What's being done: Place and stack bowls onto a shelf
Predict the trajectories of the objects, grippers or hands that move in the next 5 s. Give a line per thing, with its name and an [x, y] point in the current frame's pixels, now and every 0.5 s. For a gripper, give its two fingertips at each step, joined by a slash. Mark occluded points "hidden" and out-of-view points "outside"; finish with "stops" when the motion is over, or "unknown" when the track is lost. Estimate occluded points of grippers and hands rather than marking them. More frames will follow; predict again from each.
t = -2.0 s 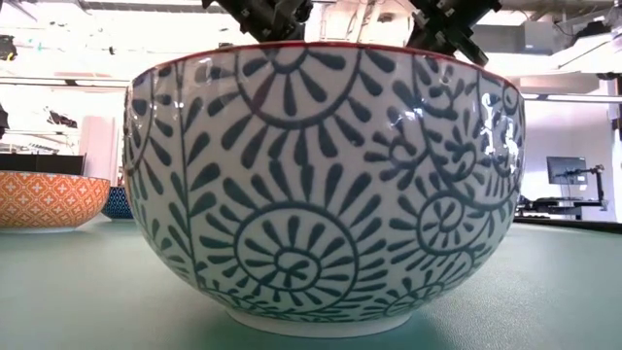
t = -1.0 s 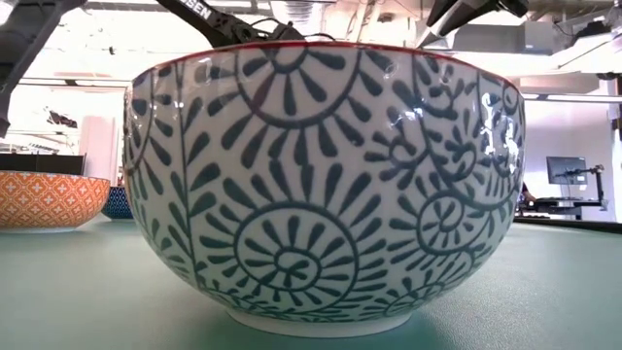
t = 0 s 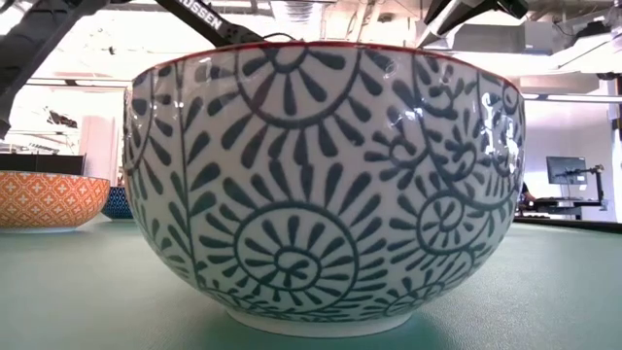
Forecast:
white floral bowl with red rim: [324, 183] [324, 183] [324, 183] [324, 183] [324, 183] [324, 183] [324, 183] [328, 170] [337, 156] [317, 176] [283, 114]
robot's left gripper: [330, 158]/[340, 151] [331, 123]/[340, 117] [320, 146]/[329, 142] [326, 154]/[333, 150] [312, 116]/[316, 113] [266, 69]/[267, 65] [229, 63]/[230, 56] [225, 65]/[224, 58] [214, 68]/[214, 61] [218, 66]/[217, 50] [249, 80]/[249, 65]
robot's right gripper: [424, 24]/[437, 34] [424, 24]/[437, 35] [424, 25]/[437, 35] [403, 40]/[416, 50] [379, 73]/[393, 82] [337, 113]/[352, 126] [327, 105]/[334, 134] [353, 175]/[356, 206] [354, 212]/[354, 213] [338, 162]/[339, 162] [306, 99]/[307, 99]

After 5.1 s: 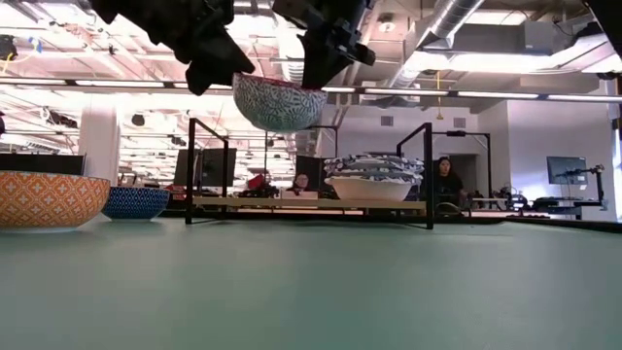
white floral bowl with red rim: [279, 103] [286, 101] [276, 101] [268, 131] [269, 166] [263, 179] [258, 182] stops
robot's left gripper: [252, 83]/[252, 69] [262, 97]/[265, 92] [262, 103]/[262, 103] [249, 126]/[249, 126] [262, 158]/[262, 158] [256, 159]/[260, 159] [237, 115]/[244, 114] [165, 144]/[176, 144] [150, 169]/[161, 170] [149, 187]/[155, 190] [146, 196]/[149, 197]
robot's right gripper: [306, 99]/[308, 99] [298, 80]/[300, 80] [284, 66]/[285, 67] [289, 32]/[295, 35] [309, 48]/[315, 50] [311, 50]/[316, 52] [313, 53]/[318, 54] [314, 53]/[319, 55] [315, 56]/[320, 58] stops

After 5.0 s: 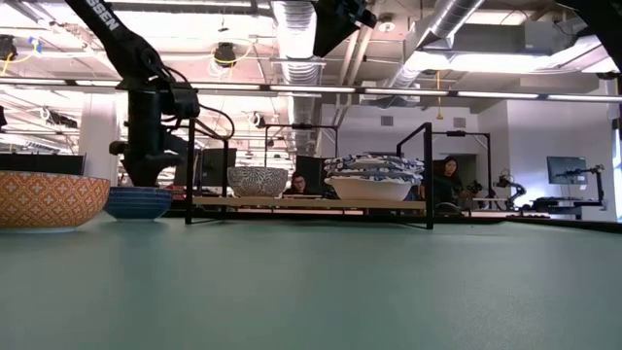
blue bowl with yellow interior: [137, 203] [154, 201] [153, 150] [193, 104] [234, 59] [259, 52] [266, 75] [264, 108] [262, 141] [259, 165] [255, 169]
robot's left gripper: [146, 196]/[149, 197] [143, 189]/[143, 189] [147, 136]/[147, 136] [180, 69]/[180, 69] [237, 30]/[237, 30] [251, 23]/[251, 23] [249, 29]/[250, 29] [236, 40]/[239, 39] [230, 43]/[234, 41] [218, 46]/[222, 43] [195, 43]/[199, 41]
robot's right gripper: [318, 58]/[323, 59] [318, 58]/[322, 59] [313, 56]/[317, 57] [279, 32]/[284, 36] [264, 29]/[276, 38] [272, 59]/[278, 63] [281, 87]/[282, 87] [278, 148]/[280, 149] [279, 161]/[283, 163] [271, 159]/[277, 163] [274, 151]/[282, 157]

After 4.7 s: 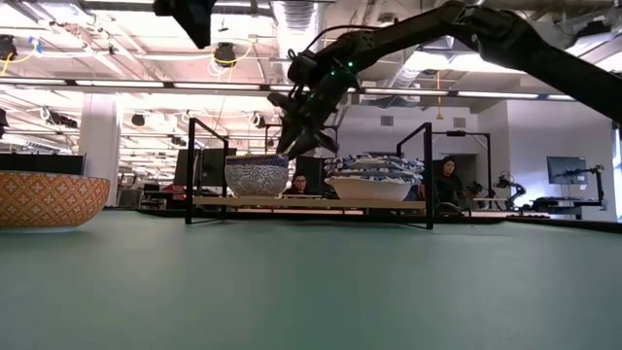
orange patterned bowl: [33, 200] [33, 200] [33, 200] [33, 200] [33, 200] [49, 196] [98, 161] [198, 80] [224, 80] [249, 81] [261, 95]
robot's left gripper: [204, 48]/[208, 45] [196, 38]/[199, 36] [196, 18]/[199, 15] [125, 60]/[127, 56] [65, 167]/[67, 165] [39, 207]/[42, 207] [113, 148]/[113, 148] [187, 82]/[187, 82] [220, 72]/[221, 72] [241, 34]/[244, 29] [234, 27]/[238, 21]
robot's right gripper: [274, 154]/[282, 160] [278, 156]/[285, 161] [282, 153]/[289, 159] [272, 109]/[281, 119] [270, 110]/[279, 121] [267, 109]/[277, 120] [256, 93]/[264, 107] [230, 38]/[236, 57] [255, 76]/[264, 87] [270, 94]/[271, 95] [280, 107]/[282, 108]

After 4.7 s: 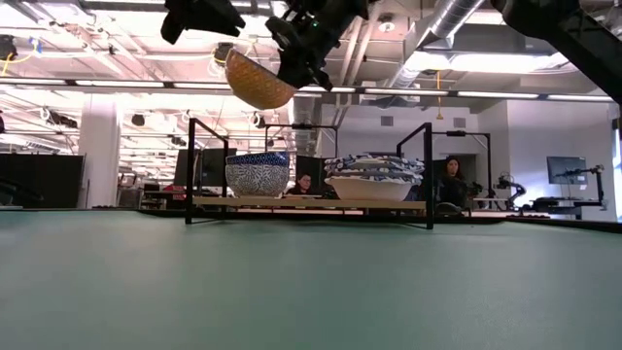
orange patterned bowl: [259, 81] [262, 104] [265, 127] [267, 150] [267, 150] [267, 150] stops
robot's left gripper: [241, 29]/[245, 23] [232, 34]/[236, 28] [228, 44]/[233, 39] [224, 49]/[229, 44] [207, 66]/[212, 61] [202, 67]/[207, 61] [201, 66]/[206, 60] [198, 68]/[203, 63] stops
robot's right gripper: [273, 96]/[275, 98] [283, 128]/[285, 129] [280, 154]/[283, 156] [279, 156]/[287, 161] [272, 135]/[287, 146] [269, 133]/[281, 142] [272, 132]/[283, 140] [266, 137]/[275, 144] [265, 134]/[275, 141] [267, 138]/[278, 144] [274, 140]/[284, 145]

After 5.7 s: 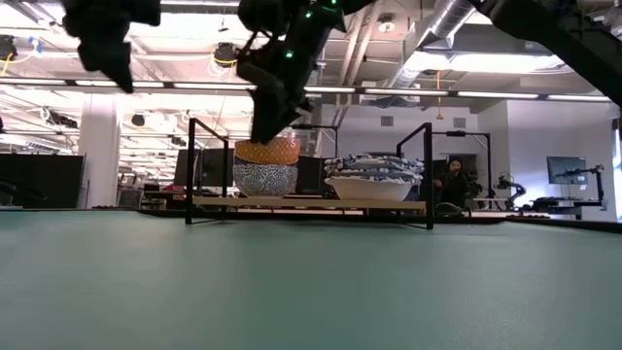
pink bowl with striped interior: hidden hidden hidden hidden hidden hidden hidden hidden hidden [78, 158] [171, 100]
robot's left gripper: [131, 89]/[130, 83] [102, 107]/[99, 101] [103, 107]/[100, 101] outside outside outside outside outside outside [143, 115]/[143, 115] [214, 52]/[214, 52]
robot's right gripper: [252, 146]/[262, 147] [255, 169]/[263, 168] [265, 173]/[273, 171] [243, 165]/[253, 172] [239, 96]/[251, 111] [234, 87]/[246, 103] [236, 88]/[248, 104] [237, 89]/[249, 105] [259, 83]/[272, 99] [281, 40]/[292, 56] [292, 10]/[302, 24]

